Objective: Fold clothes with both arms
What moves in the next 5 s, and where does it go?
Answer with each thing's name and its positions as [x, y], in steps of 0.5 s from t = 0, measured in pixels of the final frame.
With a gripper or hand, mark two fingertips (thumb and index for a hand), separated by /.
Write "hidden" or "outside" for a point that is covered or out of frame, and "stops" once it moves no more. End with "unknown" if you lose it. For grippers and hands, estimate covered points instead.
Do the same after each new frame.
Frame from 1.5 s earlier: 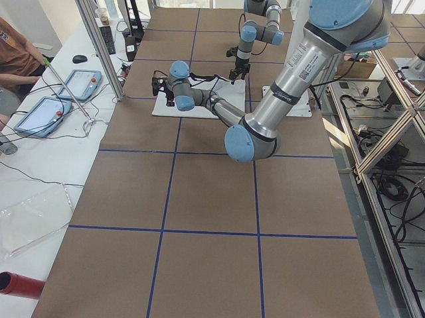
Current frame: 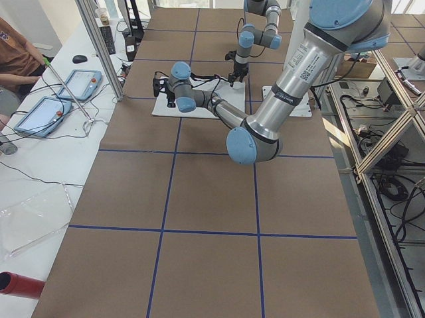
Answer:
robot's left gripper: [169, 106]/[168, 99] [169, 107]/[168, 99] [169, 107]/[168, 100] [169, 107]/[168, 100] [169, 108]/[168, 100] [187, 103]/[185, 96] [223, 111]/[219, 104] [241, 118]/[237, 112] [249, 119]/[245, 114] [249, 118]/[246, 114] [245, 114]/[244, 114]

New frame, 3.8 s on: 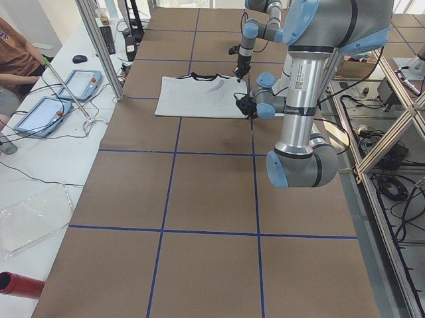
white T-shirt with black trim: [201, 97] [201, 97] [201, 97] [204, 97] [212, 97] [214, 97] [208, 98] [205, 99] [203, 99] stops
human hand on the right: [42, 61]/[45, 65] [42, 61]/[45, 65] [42, 61]/[45, 65] [42, 61]/[45, 65] [42, 61]/[45, 65] [42, 61]/[45, 65] [42, 61]/[45, 65] [42, 61]/[45, 65] [39, 60]/[42, 64] [33, 58]/[37, 62] [34, 62]/[37, 66]
robot's left gripper: [247, 118]/[243, 113] [250, 118]/[246, 113] [246, 116]/[246, 116] [246, 107]/[246, 107] [263, 90]/[263, 90] [253, 79]/[253, 79] [226, 80]/[226, 80] [211, 90]/[210, 90] [202, 96]/[202, 96] [196, 101]/[196, 101] [176, 111]/[175, 107]
robot's right gripper: [239, 83]/[240, 83] [239, 83]/[240, 83] [239, 83]/[240, 82] [239, 81]/[240, 81] [245, 74]/[247, 74] [241, 66]/[242, 66] [223, 67]/[224, 66] [210, 72]/[211, 71] [199, 76]/[201, 76] [193, 81]/[194, 81] [177, 80]/[184, 79]

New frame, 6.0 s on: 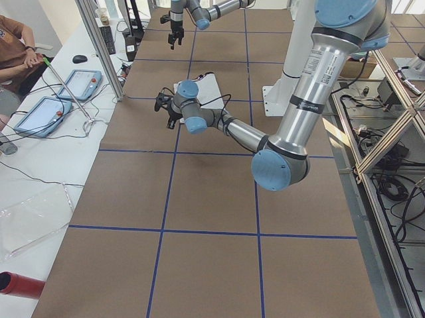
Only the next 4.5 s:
human hand on the left: [41, 57]/[44, 61] [41, 62]/[43, 66] [41, 67]/[43, 71] [41, 65]/[45, 70] [42, 64]/[46, 68] [43, 63]/[47, 67] [43, 63]/[47, 67] [43, 63]/[47, 67] outside outside
human hand on the right: [26, 63]/[30, 67] [31, 64]/[36, 68] [36, 66]/[41, 70] [36, 65]/[41, 69] [36, 64]/[41, 68] [37, 63]/[41, 67] [37, 63]/[41, 67] [38, 63]/[42, 67] outside outside
robot's left gripper: [168, 129]/[170, 123] [149, 160]/[155, 154] [137, 189]/[145, 181] [140, 198]/[150, 186] [142, 204]/[156, 185] [142, 203]/[157, 184] [142, 199]/[158, 181] stops
robot's right gripper: [174, 49]/[180, 45] [186, 25]/[188, 20] [195, 12]/[195, 7] [205, 10]/[205, 4] stops

